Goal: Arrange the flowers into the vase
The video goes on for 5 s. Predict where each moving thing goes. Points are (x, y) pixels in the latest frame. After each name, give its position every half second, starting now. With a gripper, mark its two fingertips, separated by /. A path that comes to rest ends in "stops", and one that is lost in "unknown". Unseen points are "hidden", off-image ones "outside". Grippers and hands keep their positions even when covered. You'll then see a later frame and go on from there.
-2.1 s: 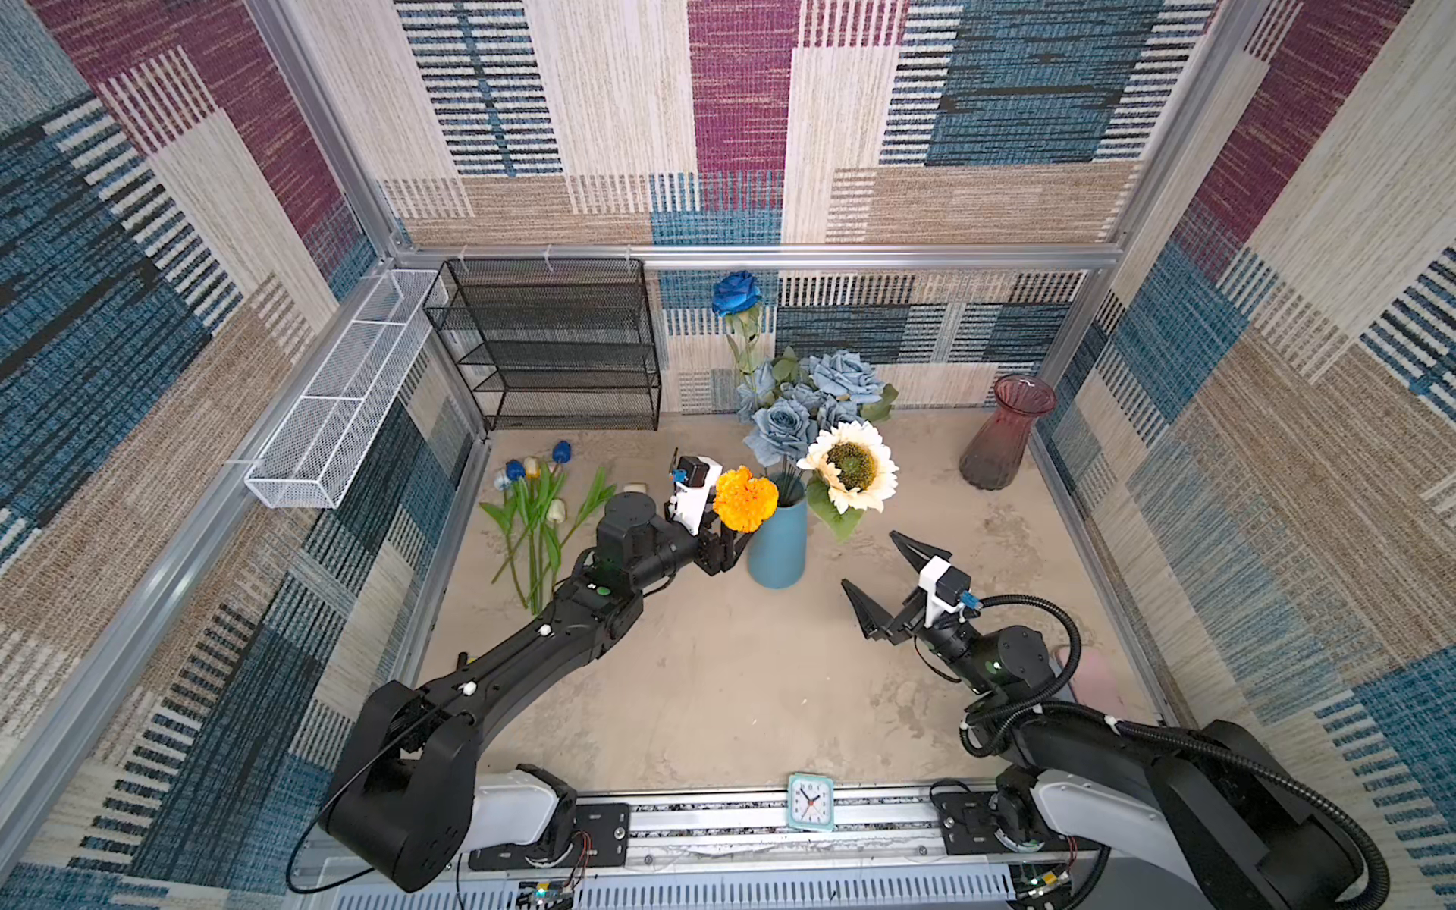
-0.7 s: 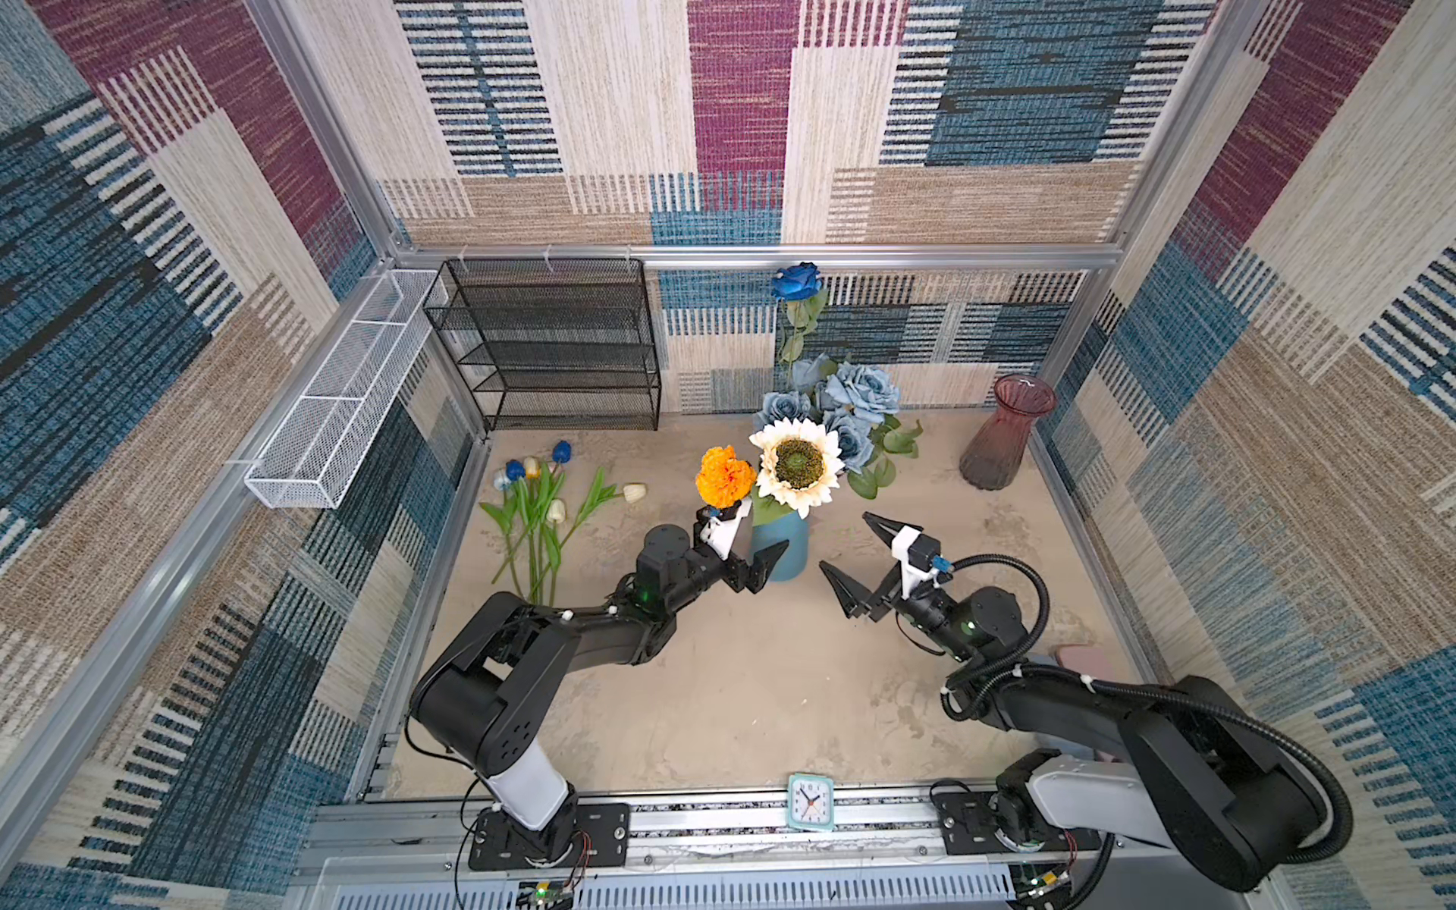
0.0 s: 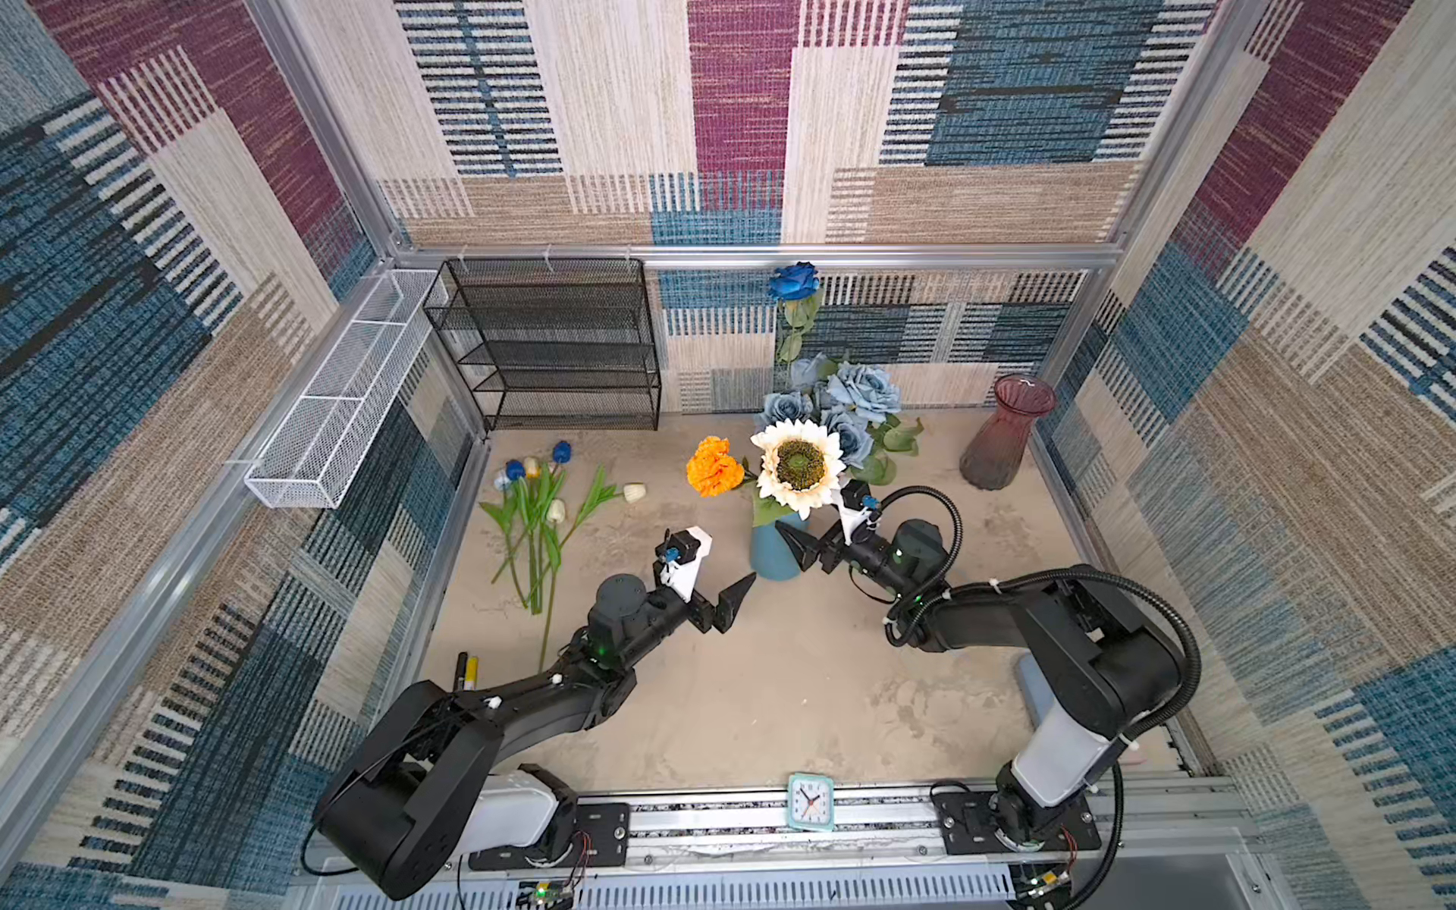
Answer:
orange flower: (721, 471) (717, 469) (713, 470) (708, 460) (697, 412) (692, 382) (693, 376) (687, 372) (675, 361) (666, 350) (664, 348)
blue vase with bouquet: (778, 530) (778, 530) (776, 530) (772, 521) (750, 463) (731, 425) stops
robot's left gripper: (711, 540)/(753, 575) (709, 541)/(753, 576) (697, 536)/(744, 568) (675, 527)/(727, 555) (664, 531)/(719, 557) (663, 530)/(718, 556) (667, 531)/(721, 557) (665, 533)/(719, 559) stops
robot's right gripper: (778, 523)/(816, 486) (760, 523)/(794, 484) (759, 521)/(787, 485) (753, 513)/(779, 476) (741, 452)/(765, 418) (713, 408)/(736, 377) (713, 406)/(737, 376) (710, 408)/(733, 379) (709, 407)/(734, 377) (707, 380)/(738, 345) (735, 399)/(767, 366)

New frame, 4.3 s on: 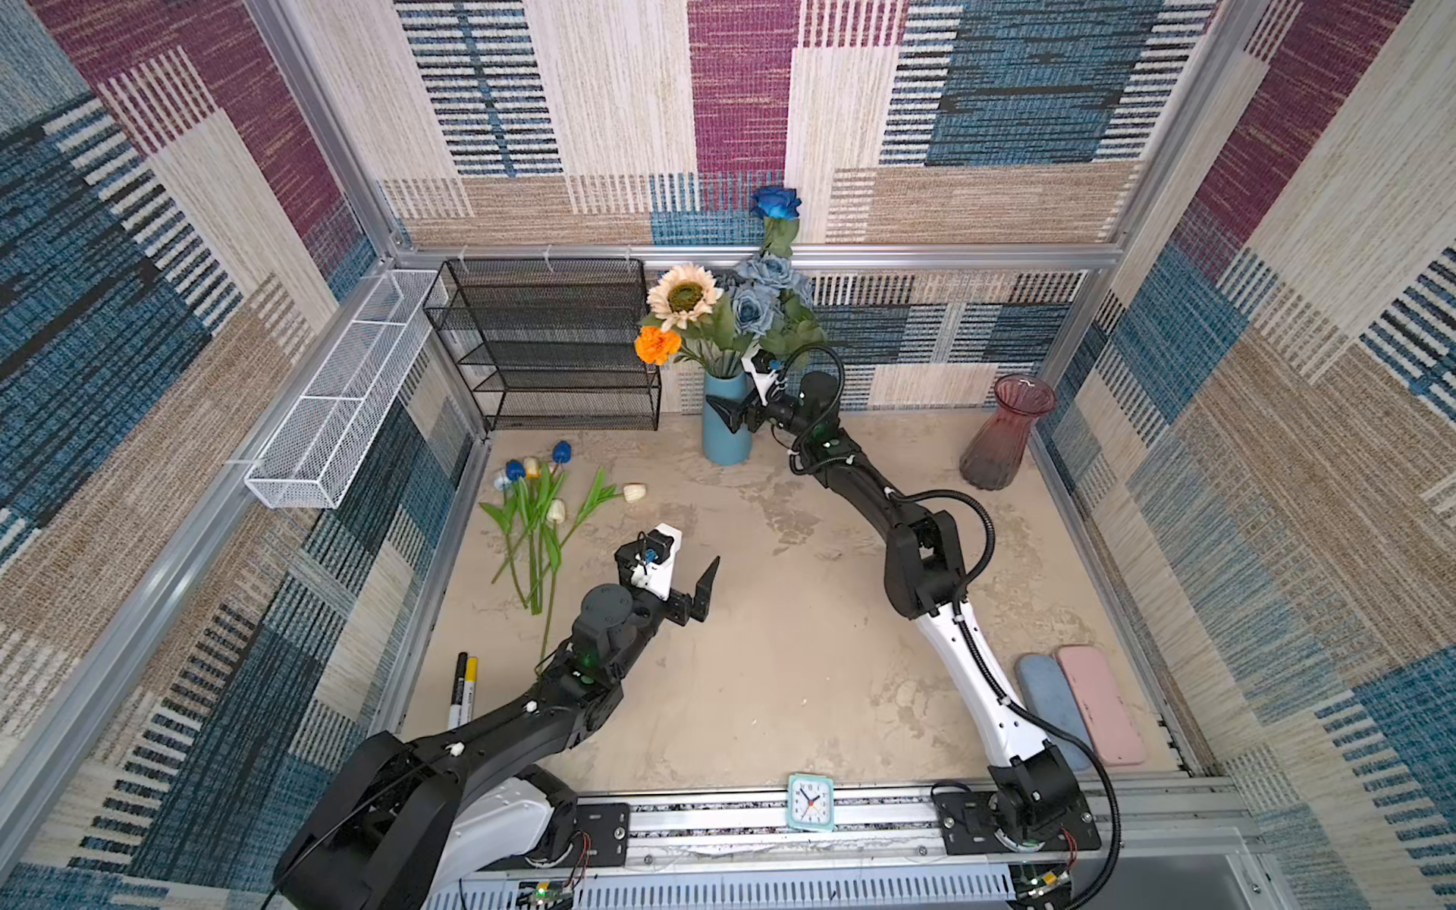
red glass vase: (1003, 435) (1003, 435) (1003, 435) (1003, 435) (1003, 435) (1003, 435) (1006, 431) (1009, 426) (952, 441) (878, 471) (805, 516)
robot's left gripper: (662, 533)/(717, 559) (658, 528)/(714, 554) (655, 523)/(711, 549) (687, 502)/(740, 541) (715, 510)/(762, 551) (714, 508)/(761, 549) (714, 512)/(761, 553) (704, 511)/(753, 549) (672, 505)/(728, 535) (573, 494)/(624, 493) (537, 540)/(572, 533)
robot's right gripper: (708, 395)/(737, 362) (717, 392)/(749, 358) (748, 415)/(779, 381) (903, 421)/(955, 396) (1034, 455)/(1097, 453) (1016, 443)/(1069, 423) (985, 419)/(1030, 393) (993, 404)/(1026, 388) (983, 419)/(1012, 405) (809, 488)/(827, 454) (730, 542)/(740, 505)

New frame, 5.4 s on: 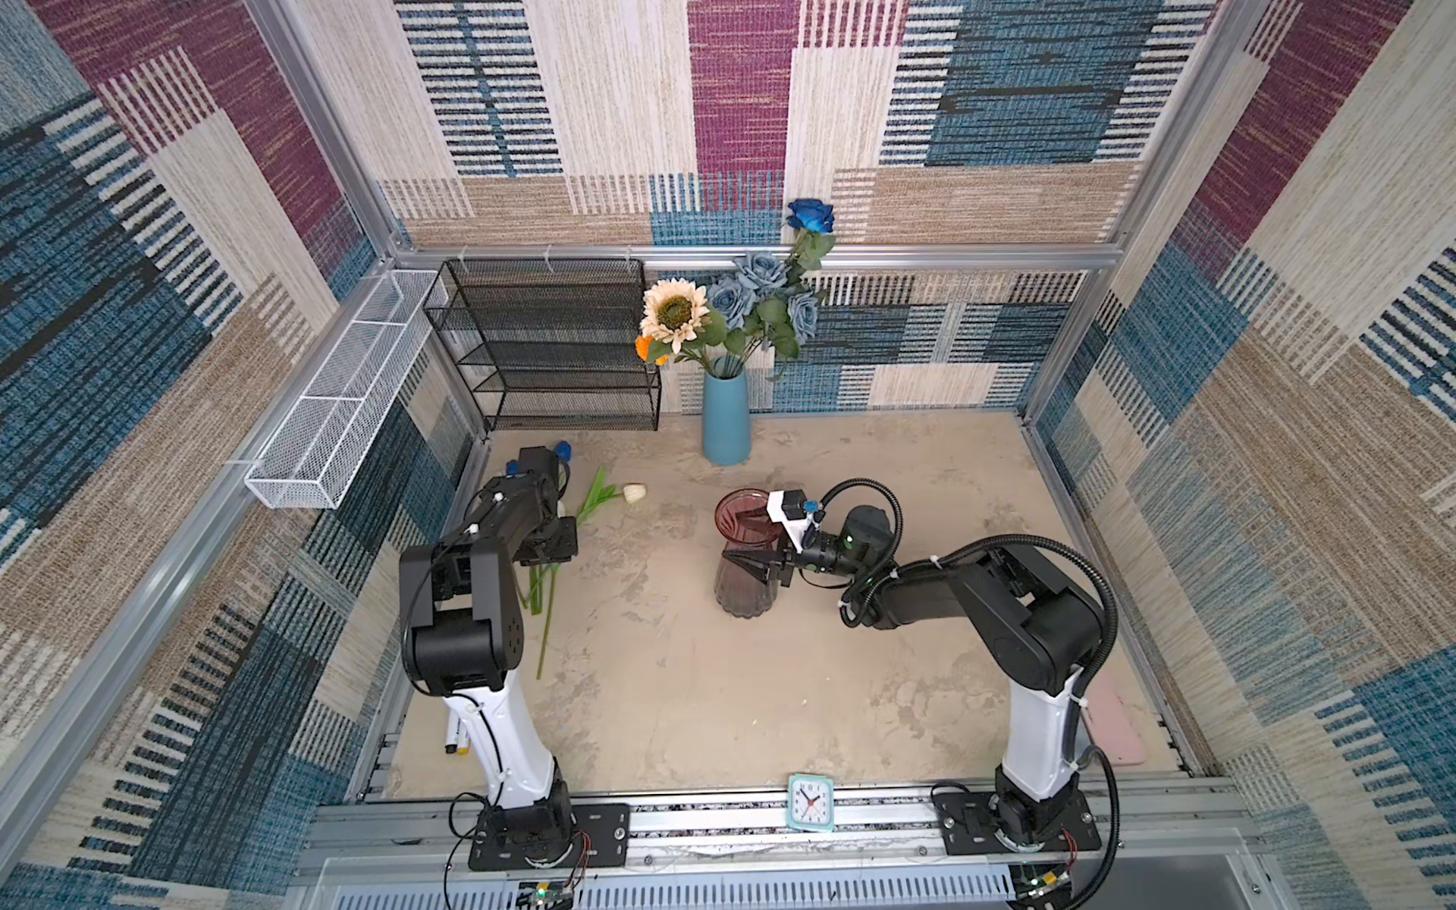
red glass vase: (746, 553) (748, 558) (751, 563) (753, 569) (768, 565) (771, 575) stops
white tulip: (551, 573) (554, 576) (557, 578) (560, 580) (596, 584) (601, 586) (601, 587) (598, 580) (605, 521) (685, 448) (786, 430)
white tulip: (589, 510) (586, 509) (583, 508) (580, 507) (609, 511) (620, 516) stops
robot's left gripper: (540, 560)/(560, 558) (546, 573)/(561, 571) (555, 571)/(557, 571) (562, 570)/(565, 569) (593, 576)/(599, 575) (602, 578)/(608, 576) (603, 574)/(606, 573) (601, 563)/(604, 562) (608, 521)/(611, 520) (691, 462)/(694, 463) (786, 449)/(789, 451)
robot's right gripper: (724, 551)/(733, 516) (722, 557)/(729, 522) (723, 561)/(730, 524) (729, 569)/(741, 513) (740, 563)/(757, 505) (743, 573)/(762, 515) (748, 589)/(766, 530) (767, 606)/(788, 549) (806, 618)/(837, 560) (834, 604)/(876, 553) (832, 605)/(875, 554)

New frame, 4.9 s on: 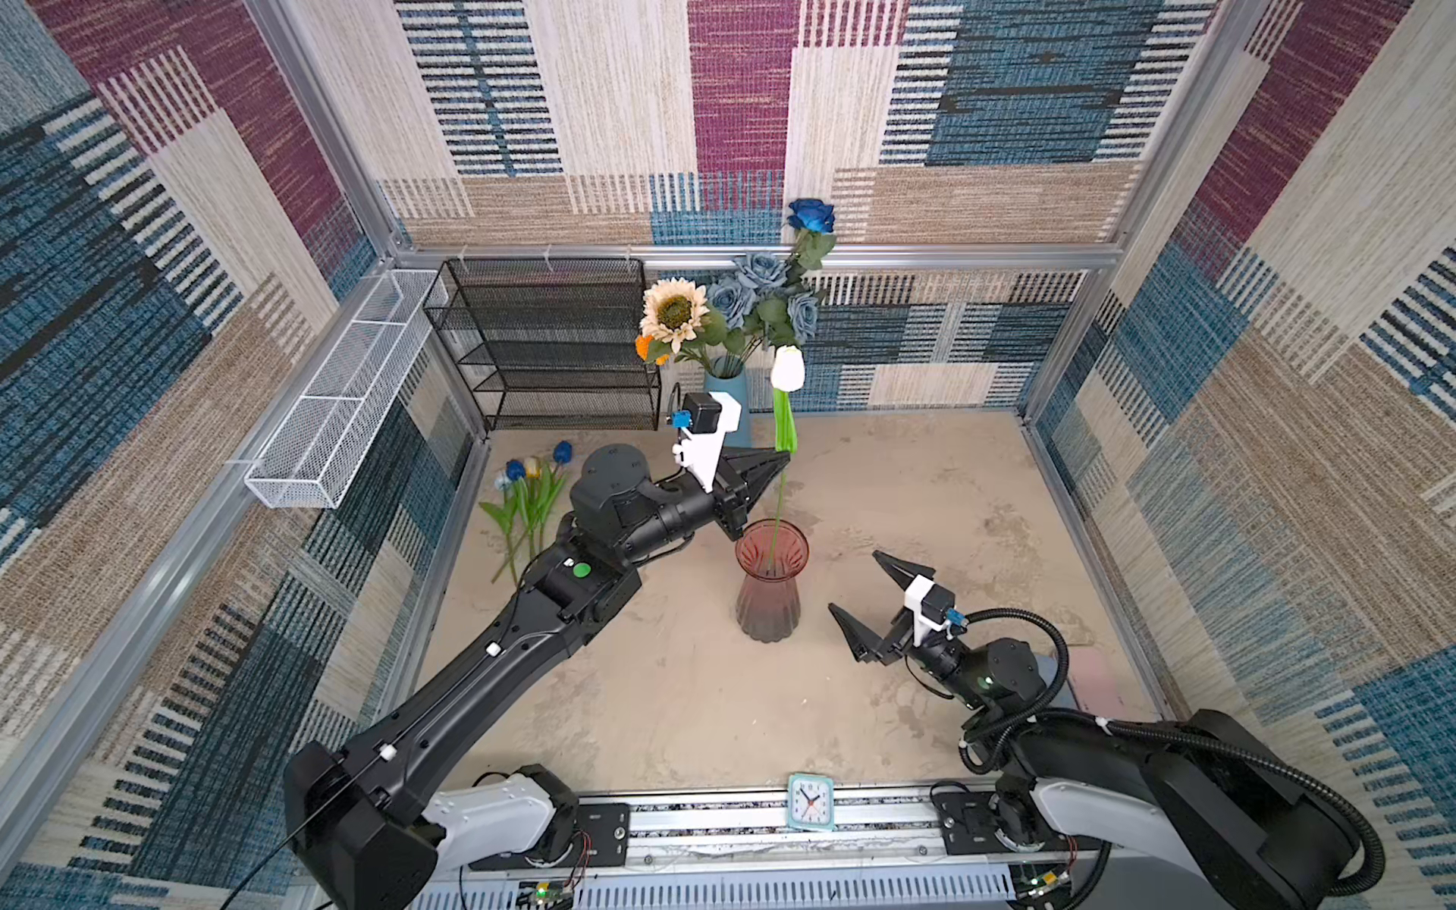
white tulip: (785, 421) (792, 469) (778, 506) (767, 529) (785, 525) stops
white tulip: (621, 516) (621, 516) (621, 516) (621, 516) (621, 516) (621, 516) (621, 516) (623, 516) (627, 529) (648, 519) (680, 464)
robot's left gripper: (783, 451)/(785, 453) (789, 485)/(791, 487) (770, 509)/(788, 526) (759, 510)/(782, 537) (727, 509)/(759, 545) (602, 509)/(640, 511) (597, 539)/(623, 541) (610, 543)/(614, 543) (610, 559)/(612, 560) (642, 547)/(644, 547) (683, 485)/(685, 487)

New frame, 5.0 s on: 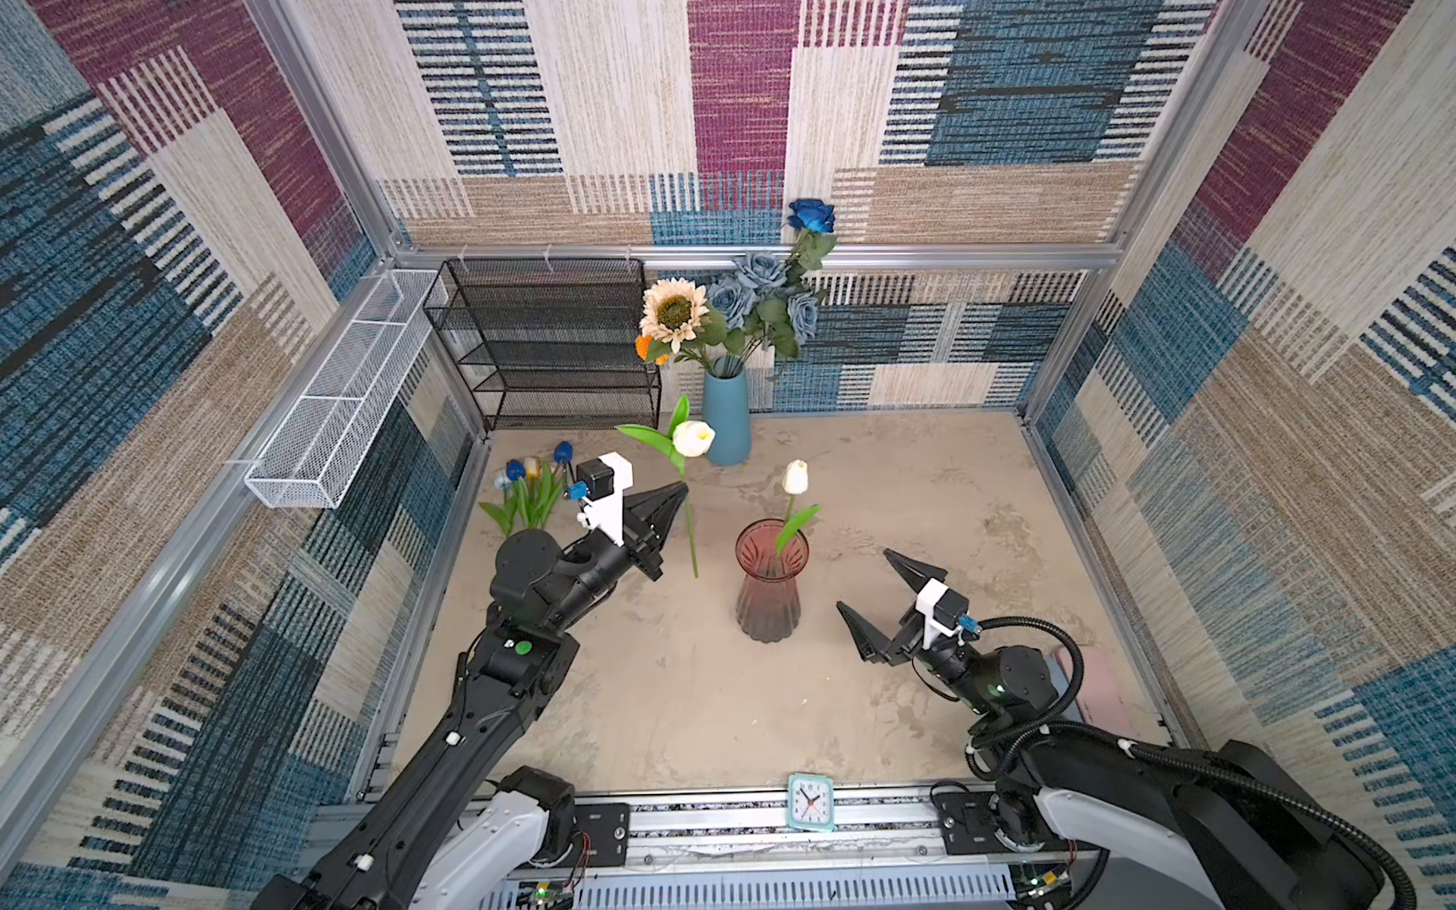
white tulip: (680, 464) (749, 430) (783, 469) (798, 505) (803, 546) stops
blue tulip: (548, 507) (548, 507) (548, 507) (548, 507) (548, 507) (548, 507) (548, 507) (548, 507) (556, 507) (576, 506) (598, 512)
pink tulip: (537, 519) (537, 519) (537, 519) (537, 519) (537, 519) (537, 519) (537, 519) (537, 519) (549, 520) (579, 525) (606, 535)
robot's left gripper: (683, 485)/(685, 487) (750, 452)/(751, 454) (772, 488)/(774, 489) (784, 521)/(786, 523) (770, 526)/(780, 536) (691, 482)/(727, 500) (534, 522)/(566, 515) (530, 550)/(542, 547) (543, 550)/(547, 550) (588, 558)/(590, 558) (620, 553)/(623, 553)

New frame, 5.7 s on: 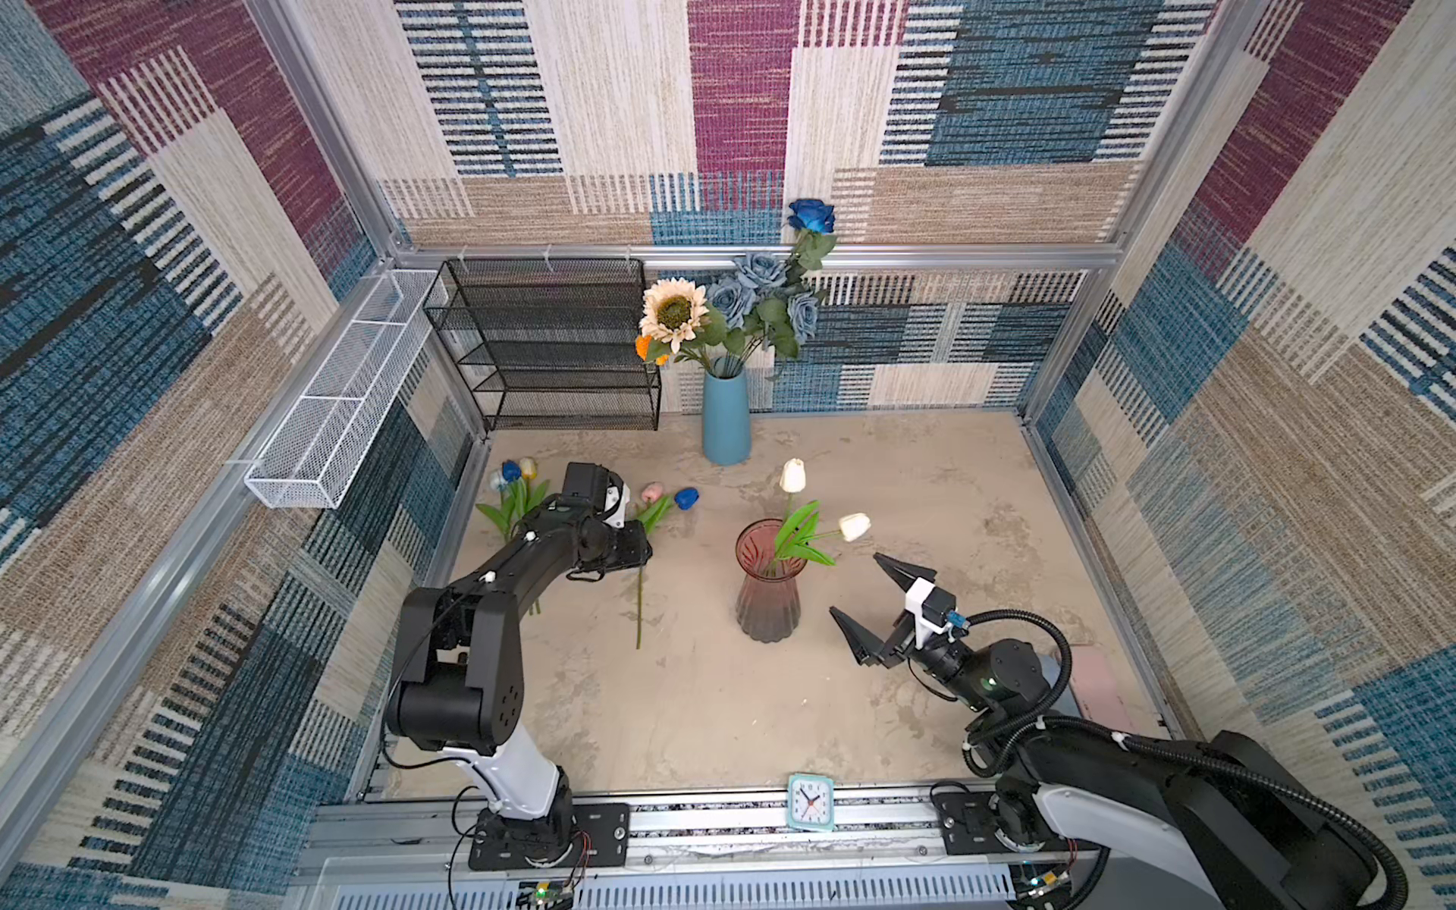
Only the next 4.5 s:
blue tulip: (630, 521) (630, 521) (630, 521) (629, 519) (629, 509) (641, 491) (668, 455) (710, 398) (736, 427) (763, 455)
robot's left gripper: (631, 556)/(651, 552) (589, 527)/(618, 535) (590, 527)/(614, 544) (607, 531)/(612, 535) (617, 531)/(618, 532) (624, 512)/(626, 513) (657, 495)/(660, 496) (725, 448)/(728, 450) (779, 476)/(781, 478) (772, 502)/(774, 504)

